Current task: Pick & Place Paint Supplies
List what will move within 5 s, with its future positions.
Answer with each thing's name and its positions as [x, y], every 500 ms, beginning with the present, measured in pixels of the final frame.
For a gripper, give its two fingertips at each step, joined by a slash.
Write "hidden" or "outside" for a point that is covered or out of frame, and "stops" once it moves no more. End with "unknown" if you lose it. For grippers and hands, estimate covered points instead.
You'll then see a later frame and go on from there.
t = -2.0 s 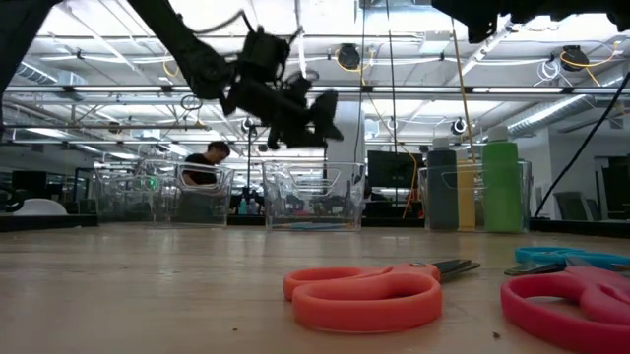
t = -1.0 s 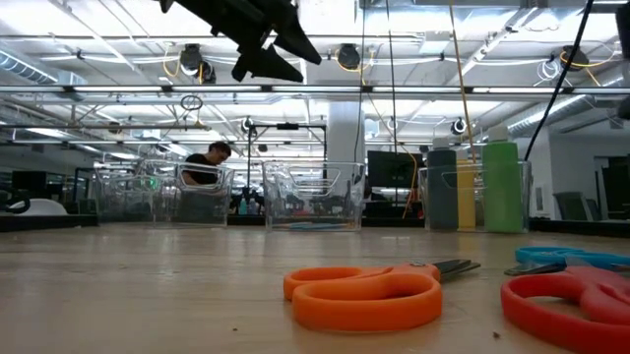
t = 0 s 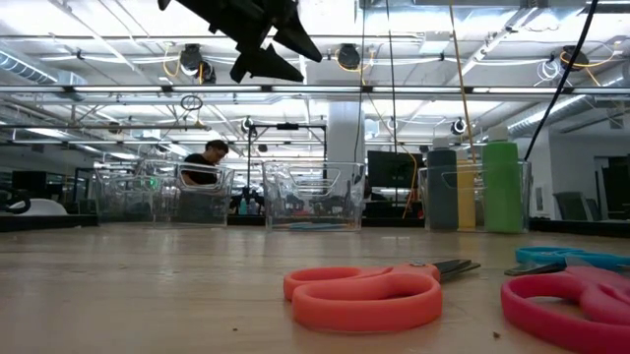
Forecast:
green scissors: hidden hidden hidden [538, 20] [405, 41] [355, 78] [360, 81] [363, 83] [356, 81] [313, 81] [233, 107]
robot's left gripper: [306, 79]/[322, 59] [307, 76]/[323, 56] [306, 3]/outside outside [257, 43]/[255, 8] [312, 40]/[320, 16] [332, 58]/[348, 38] [341, 45]/[343, 43] [340, 54]/[340, 54] [306, 41]/[306, 40] [227, 72]/[228, 72]
robot's right gripper: outside outside outside [513, 48]/[513, 48] [386, 56]/[386, 56] [382, 87]/[382, 87] [383, 85]/[383, 85] [383, 84]/[383, 84] [382, 86]/[384, 85] [381, 69]/[388, 73] [417, 47]/[420, 56]

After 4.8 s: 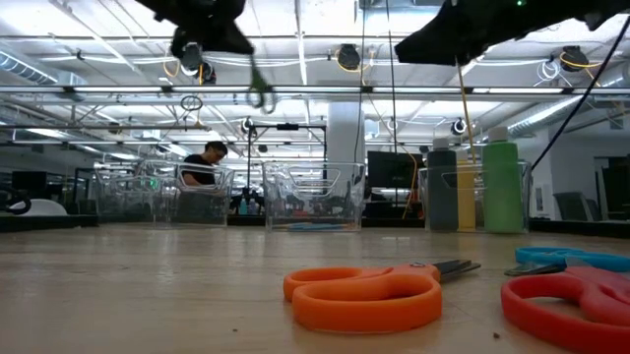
green scissors: [259, 86] [194, 140] [168, 197] [175, 201] [178, 202] [180, 203] [190, 220] stops
robot's left gripper: [256, 51]/[256, 50] [196, 108]/[196, 108] [170, 164]/[170, 164] [172, 171]/[173, 171] [172, 172]/[173, 171] [172, 172]/[174, 171] [167, 173]/[178, 169] [198, 122]/[214, 112] [222, 80]/[230, 58] [241, 79]/[248, 54] [260, 103]/[270, 81]
robot's right gripper: [402, 51]/[406, 58] [426, 44]/[428, 53] [425, 44]/[427, 53] [425, 44]/[427, 52] [425, 44]/[427, 53] [425, 44]/[427, 53] [425, 44]/[427, 53] [425, 45]/[427, 54] [425, 45]/[427, 54] [457, 42]/[437, 62] [539, 197]/[495, 198]

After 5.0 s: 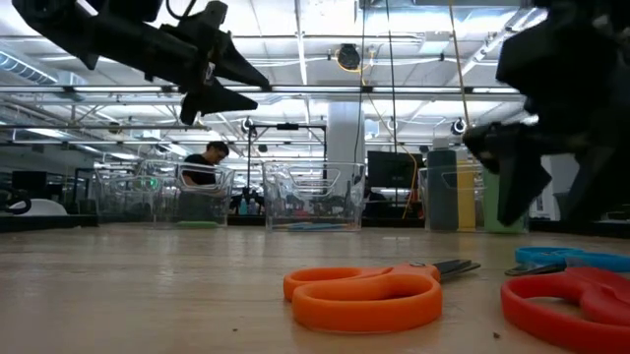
blue scissors: [571, 260] [518, 257] [488, 252] [488, 252] [498, 251] [514, 250] [526, 250] [527, 251] [521, 223] [421, 76] [409, 13]
robot's right gripper: [539, 197]/[495, 198] [501, 219]/[470, 217] [442, 201]/[430, 195] [432, 188]/[415, 187] [451, 237]/[434, 233] [500, 223]/[489, 224] [542, 225]/[520, 224] [535, 236]/[526, 234] [500, 208]/[499, 208] [416, 77]/[416, 77] [399, 28]/[399, 28]

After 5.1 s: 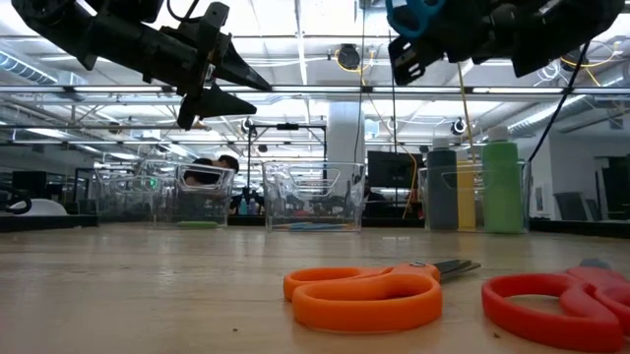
blue scissors: [411, 4] hidden hidden [376, 143] [382, 112] [379, 101] [379, 99] [379, 99] [378, 99] [358, 97] [312, 92]
robot's left gripper: [259, 109]/[270, 86] [259, 109]/[270, 86] [259, 108]/[270, 85] [261, 104]/[271, 81] [269, 85]/[276, 57] [315, 90]/[325, 63] [346, 99]/[361, 78] [345, 93]/[361, 74] [350, 86]/[355, 79] [351, 85]/[351, 85] [321, 77]/[321, 77]
robot's right gripper: [395, 21]/[394, 21] outside outside [392, 140]/[392, 140] [407, 99]/[407, 99] [404, 89]/[404, 89] [404, 89]/[404, 89] [402, 89]/[402, 89] [402, 89]/[402, 89] [402, 89]/[402, 89] [396, 80]/[401, 76]

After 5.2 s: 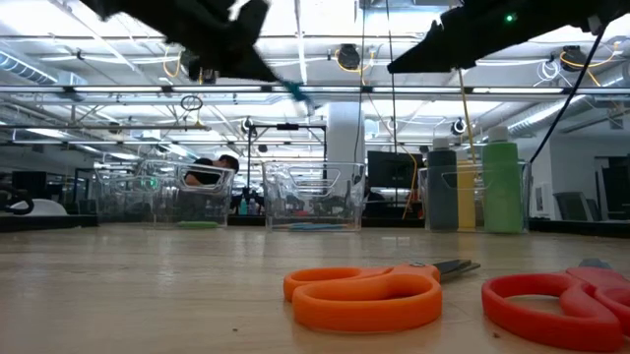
blue scissors: [293, 90] [223, 131] [154, 171] [160, 192] [173, 224] stops
robot's left gripper: [278, 76]/[278, 76] [172, 113]/[172, 113] [141, 155]/[143, 155] [136, 159]/[145, 158] [134, 162]/[157, 159] [184, 116]/[208, 103] [249, 95]/[263, 76] [289, 99]/[292, 73] [292, 94]/[293, 67] [295, 84]/[297, 56] [289, 93]/[299, 67]
robot's right gripper: [396, 68]/[402, 66] [398, 67]/[404, 67] [398, 67]/[404, 67] [398, 67]/[404, 67] [398, 67]/[404, 67] [398, 68]/[404, 67] [398, 68]/[404, 67] [398, 68]/[404, 67] [398, 68]/[404, 67] [413, 38]/[400, 50] [506, 22]/[453, 48]

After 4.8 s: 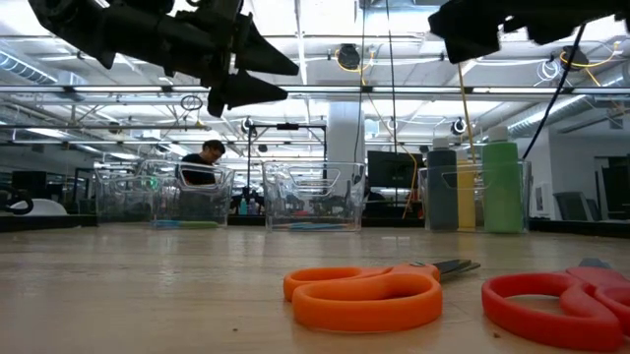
red scissors: [574, 304] [574, 304] [542, 294] [473, 273] [409, 251] [414, 229] [417, 187] [410, 120] [396, 142] [423, 209] [437, 245]
orange scissors: [372, 293] [372, 293] [359, 289] [331, 282] [304, 274] [294, 266] [286, 260] stops
robot's right gripper: [466, 0]/[430, 24] [555, 125]/[493, 135] [569, 228]/[527, 222] [512, 245]/[494, 238] [491, 247]/[484, 244] [477, 237]/[477, 237] [482, 186]/[481, 186] [466, 121]/[466, 121] [451, 112]/[451, 112] [460, 180]/[460, 180] [404, 169]/[400, 169]

